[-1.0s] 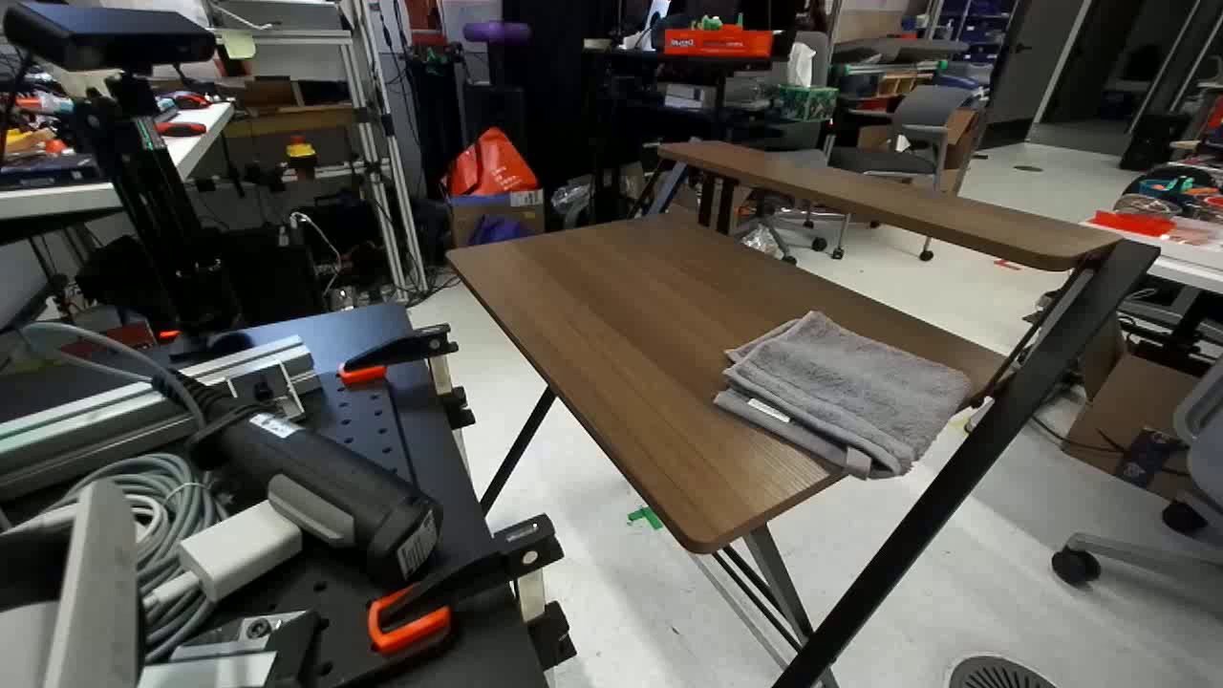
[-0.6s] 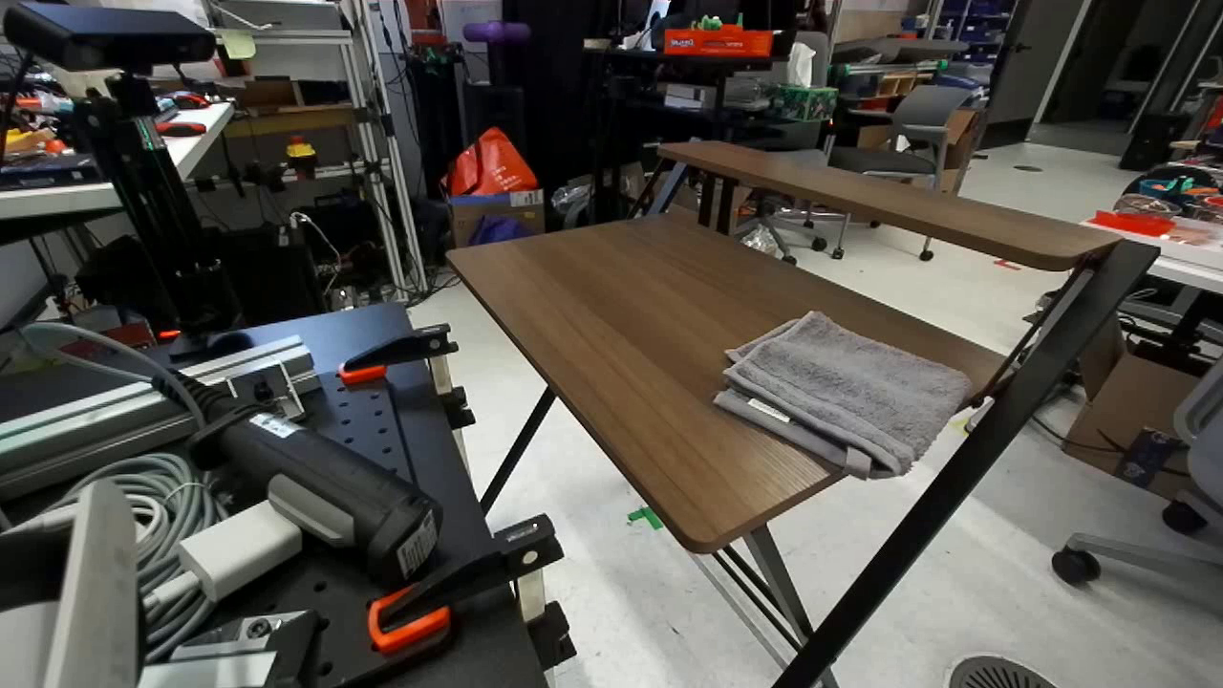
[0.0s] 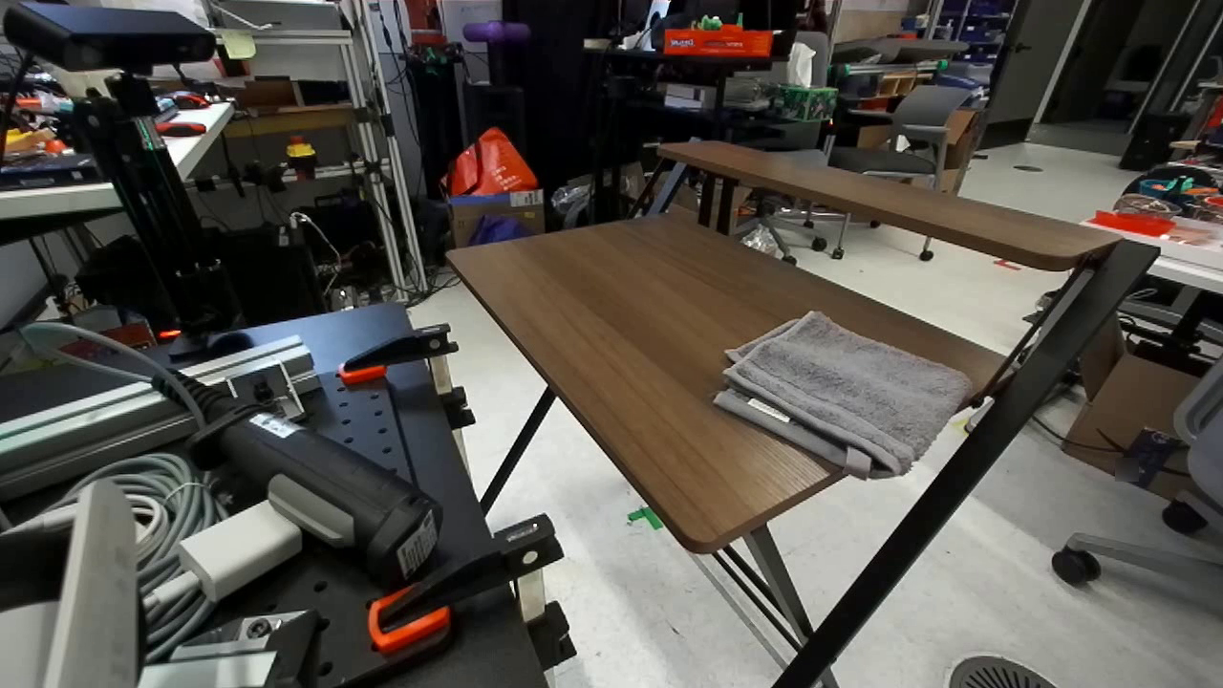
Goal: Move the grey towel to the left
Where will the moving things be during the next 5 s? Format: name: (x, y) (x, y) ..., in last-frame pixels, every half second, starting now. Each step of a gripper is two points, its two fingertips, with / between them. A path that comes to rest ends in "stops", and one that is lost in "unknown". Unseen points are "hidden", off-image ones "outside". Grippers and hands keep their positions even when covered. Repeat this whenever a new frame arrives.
gripper: outside outside outside outside outside (633, 89)/(619, 67) (744, 233)/(731, 194) (825, 335)/(823, 289) (852, 362)/(859, 320) (833, 379)/(841, 341) (805, 367)/(808, 334)

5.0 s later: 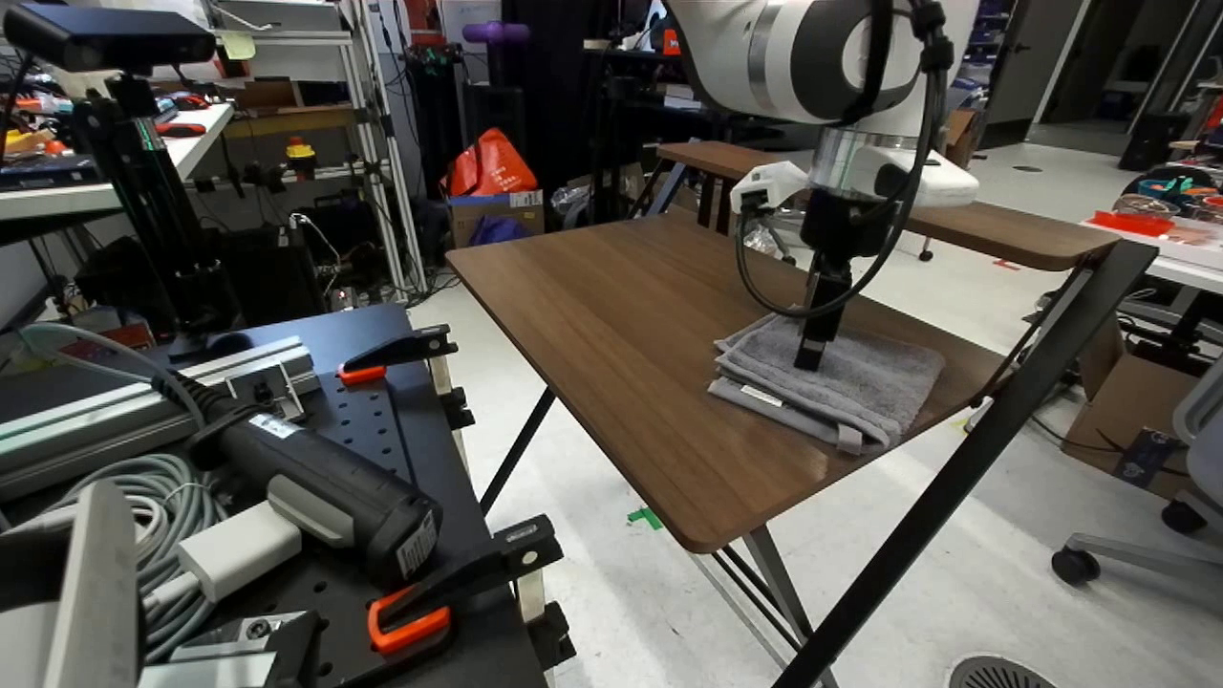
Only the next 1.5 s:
grey folded towel: (827, 380) (776, 336) (717, 296) (710, 290)
gripper: (805, 367)/(808, 334) (759, 327)/(755, 300) (700, 283)/(690, 260) (698, 266)/(683, 245)

